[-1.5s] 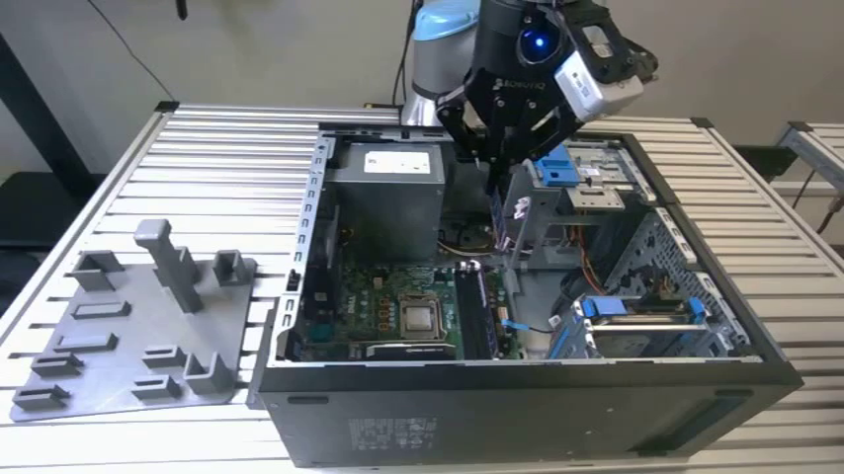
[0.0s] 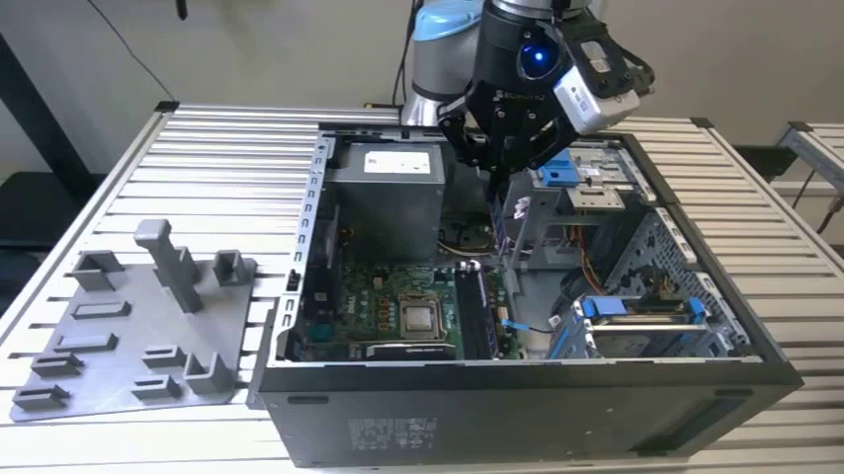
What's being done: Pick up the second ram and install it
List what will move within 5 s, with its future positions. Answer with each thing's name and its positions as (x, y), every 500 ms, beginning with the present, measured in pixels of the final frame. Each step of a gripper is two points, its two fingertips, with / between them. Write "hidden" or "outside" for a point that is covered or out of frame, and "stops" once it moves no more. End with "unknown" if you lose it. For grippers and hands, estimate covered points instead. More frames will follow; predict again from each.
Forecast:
RAM stick: (497, 224) (497, 224) (497, 224) (497, 224) (497, 226) (496, 230) (495, 236) (494, 242) (493, 247) (492, 253) (491, 258)
gripper: (496, 195)/(492, 195) (496, 195)/(492, 195) (496, 195)/(492, 195) (496, 195)/(492, 195) (496, 195)/(492, 195) (495, 200)/(491, 200) (494, 207)/(490, 207) (494, 212)/(490, 212) (493, 217)/(489, 217) (492, 223)/(488, 223) (491, 227)/(487, 227)

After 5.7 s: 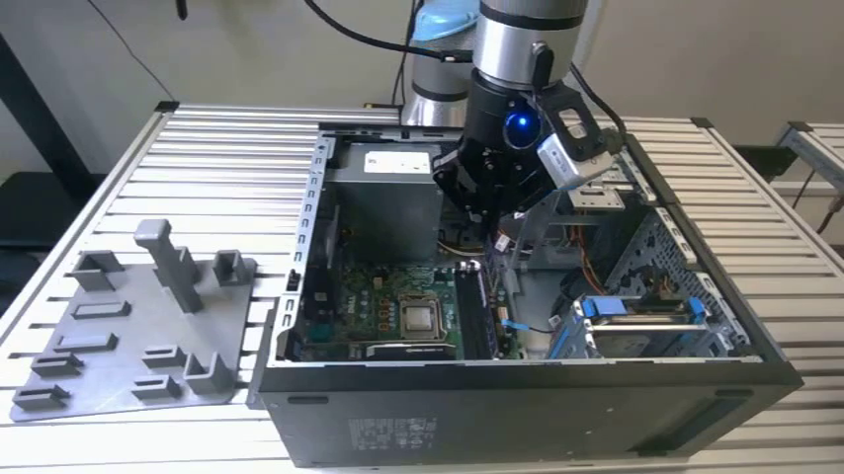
RAM stick: (489, 265) (488, 266) (487, 269) (486, 274) (485, 278) (484, 283) (484, 287) (483, 292) (483, 296) stops
gripper: (488, 234)/(484, 234) (488, 235)/(484, 235) (487, 239)/(483, 239) (485, 244)/(482, 244) (484, 249)/(481, 249) (484, 253)/(480, 253) (483, 258)/(480, 258) (483, 262)/(479, 262) (482, 266)/(478, 266) stops

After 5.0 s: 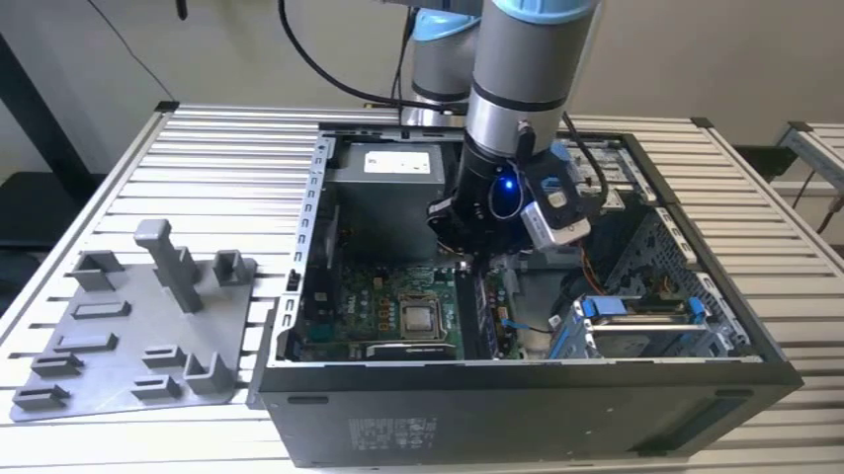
gripper: (481, 269)/(477, 269) (480, 274)/(476, 274) (478, 279)/(474, 279) (475, 284)/(471, 283) (473, 287)/(470, 287) (473, 288)/(469, 288) (473, 288)/(469, 288) stops

